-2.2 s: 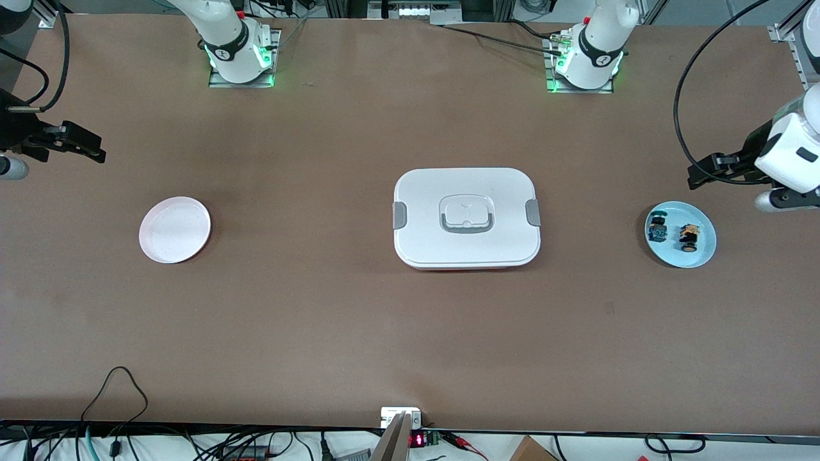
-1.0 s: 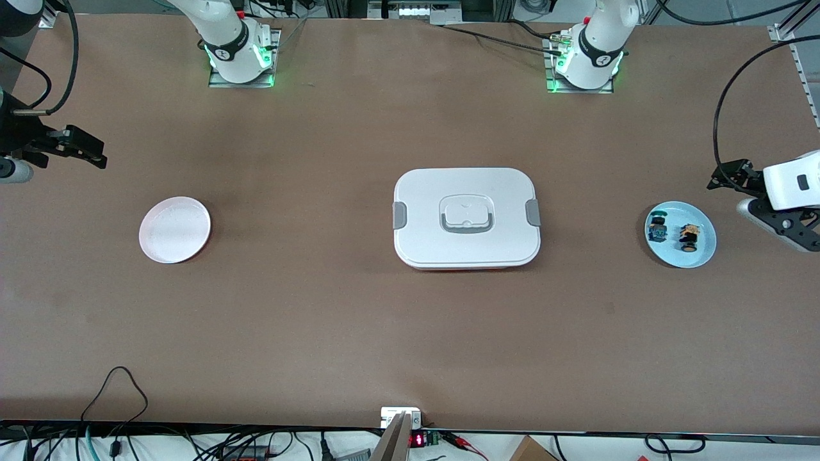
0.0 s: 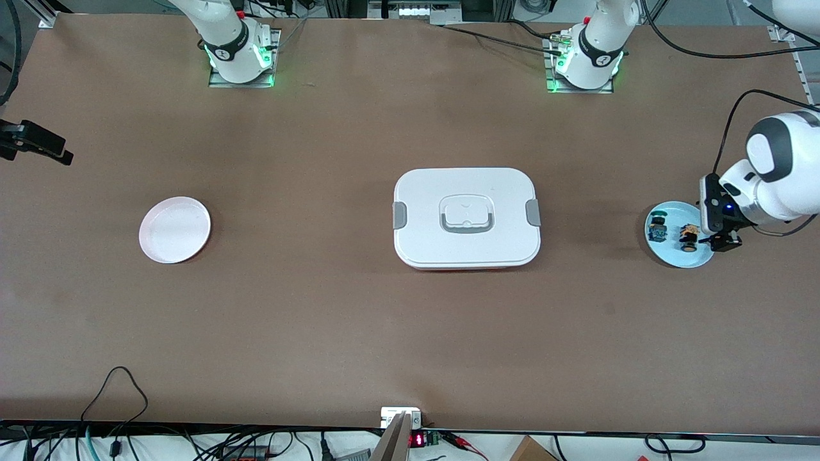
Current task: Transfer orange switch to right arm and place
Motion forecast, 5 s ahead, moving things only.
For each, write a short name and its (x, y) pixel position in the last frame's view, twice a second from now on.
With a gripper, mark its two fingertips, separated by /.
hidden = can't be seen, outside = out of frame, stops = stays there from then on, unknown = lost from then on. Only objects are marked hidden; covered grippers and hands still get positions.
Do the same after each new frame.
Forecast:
orange and black switch: (689, 237) (689, 237) (689, 237) (689, 237) (689, 237) (689, 237) (690, 237) (688, 237) (646, 227) (558, 200) (494, 165)
robot's left gripper: (700, 206)/(703, 241) (701, 205)/(701, 236) (698, 212)/(699, 242) (698, 217)/(699, 247) (694, 219)/(695, 249) (691, 221)/(692, 251) (691, 229)/(692, 252) (696, 229)/(698, 252) (652, 217)/(651, 244) (559, 185)/(552, 215) (498, 150)/(487, 184)
robot's right gripper: (17, 155)/(69, 160) (23, 159)/(75, 163) (27, 160)/(78, 163) (56, 163)/(108, 162) (98, 163)/(149, 163) (82, 173)/(133, 172) (86, 174)/(137, 172) (86, 175)/(137, 173) (87, 176)/(138, 174) (92, 176)/(142, 173) (122, 167)/(163, 161)

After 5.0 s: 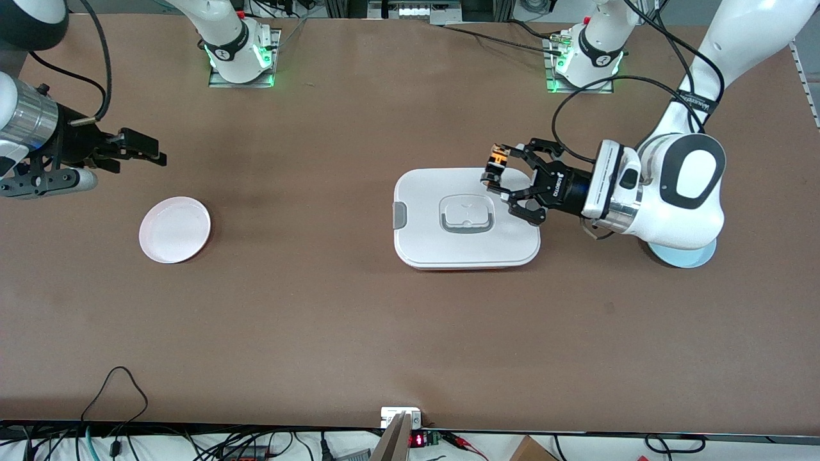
orange and black switch: (495, 166) (488, 142) (488, 136) (494, 132) (498, 130) stops
robot's left gripper: (500, 151)/(489, 185) (491, 123)/(481, 161) (490, 119)/(482, 159) (497, 115)/(489, 155) (498, 114)/(489, 154) (505, 110)/(495, 151) stops
robot's right gripper: (119, 168)/(162, 162) (165, 149)/(190, 133) (232, 120)/(246, 105) (268, 123)/(278, 110) (335, 137)/(342, 131) (415, 122)/(422, 119) (456, 102)/(463, 100) (452, 121)/(459, 120) (461, 118)/(469, 116) (480, 116)/(492, 113) (482, 127)/(492, 124)

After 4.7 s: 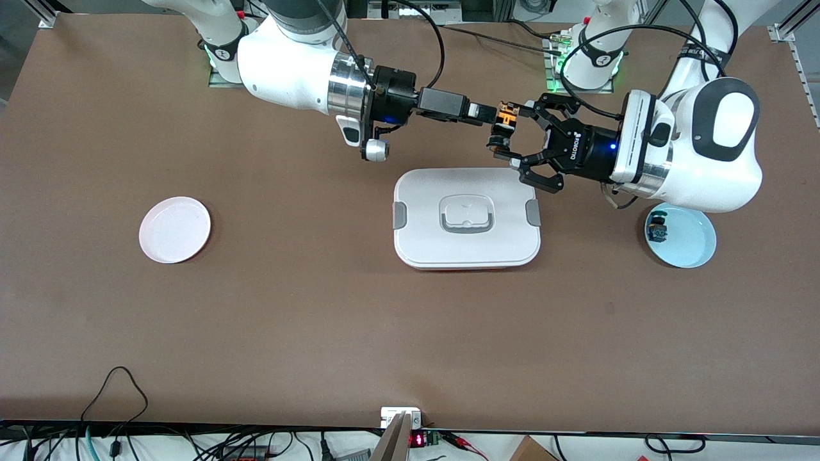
orange and black switch: (502, 128) (502, 128) (501, 129) (501, 129) (502, 129) (502, 129) (499, 132) (483, 139) (431, 148) (369, 151) (314, 156)
robot's left gripper: (505, 110)/(495, 150) (505, 110)/(496, 150) (503, 111)/(494, 151) (503, 111)/(494, 151) (504, 112)/(495, 152) (505, 112)/(495, 153) (535, 112)/(523, 165) (628, 168)/(625, 216) (729, 220)/(741, 267) (772, 228)/(792, 276) (758, 226)/(788, 277)
robot's right gripper: (482, 119)/(494, 115) (486, 125)/(498, 119) (493, 122)/(508, 112) (493, 124)/(508, 112) (499, 129)/(507, 121) (499, 129)/(507, 121) (499, 131)/(506, 122) (486, 138)/(492, 130) (437, 144)/(440, 136) (378, 149)/(380, 142) (306, 153)/(310, 147)

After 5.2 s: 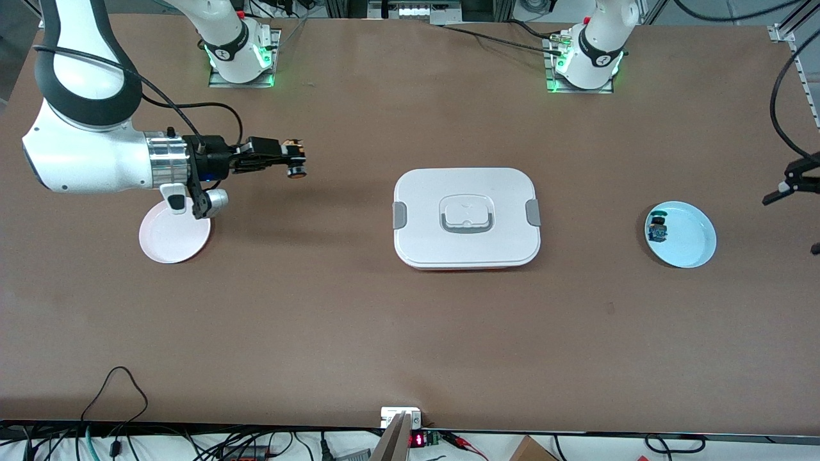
orange and black switch: (295, 159) (241, 171) (207, 185) (186, 199) (165, 211) (160, 218) (166, 222) (171, 225) stops
robot's left gripper: (764, 203)/(809, 247) (731, 168)/(785, 184) (698, 180)/(749, 186) (705, 171)/(758, 176) (718, 182)/(771, 183) (716, 195)/(768, 195) (717, 198)/(769, 197) (716, 197)/(768, 196) (710, 187)/(761, 187) (706, 185)/(757, 185) (703, 185)/(754, 185)
robot's right gripper: (289, 157)/(296, 151) (229, 170)/(241, 162) (197, 186)/(210, 176) (167, 205)/(177, 191) (152, 217)/(160, 203) (153, 225)/(159, 211) (161, 229)/(165, 215) (163, 232)/(167, 218) (164, 233)/(167, 219) (162, 239)/(169, 213) (159, 241)/(171, 208)

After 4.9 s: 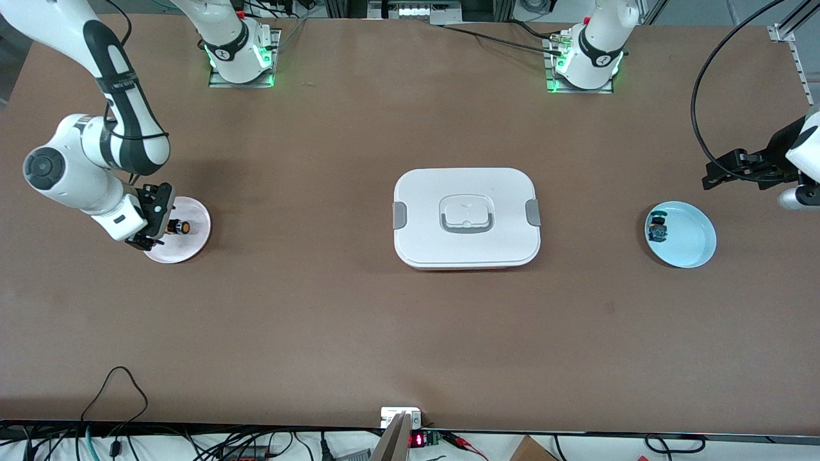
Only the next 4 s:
robot's right gripper: (159, 242)/(170, 209) (148, 234)/(168, 201) (146, 220)/(174, 194) (150, 186)/(188, 172) (91, 176)/(139, 167) (82, 186)/(132, 183) (86, 182)/(135, 180) (85, 171)/(134, 170) (82, 182)/(131, 181)

